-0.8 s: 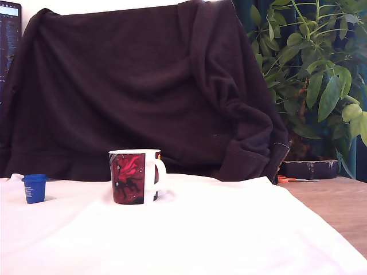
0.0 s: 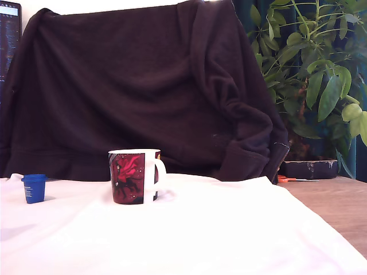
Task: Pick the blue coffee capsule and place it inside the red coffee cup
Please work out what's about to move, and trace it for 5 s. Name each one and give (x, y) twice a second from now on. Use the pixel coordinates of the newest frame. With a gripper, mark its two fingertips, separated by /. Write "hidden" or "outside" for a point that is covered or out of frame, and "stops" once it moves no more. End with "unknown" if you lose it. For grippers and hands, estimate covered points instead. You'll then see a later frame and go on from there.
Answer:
blue coffee capsule: (34, 188) (34, 188) (34, 188) (34, 188) hidden hidden hidden (53, 167) (81, 150) (116, 130) hidden
gripper: outside outside outside/(17, 116) (7, 153)/(42, 150) (28, 176)/(60, 176) (18, 187)/(51, 188) (23, 189)/(45, 191) (37, 175)/(57, 175) (79, 114)/(94, 108) (122, 125)/(137, 117) (125, 128)/(148, 123)

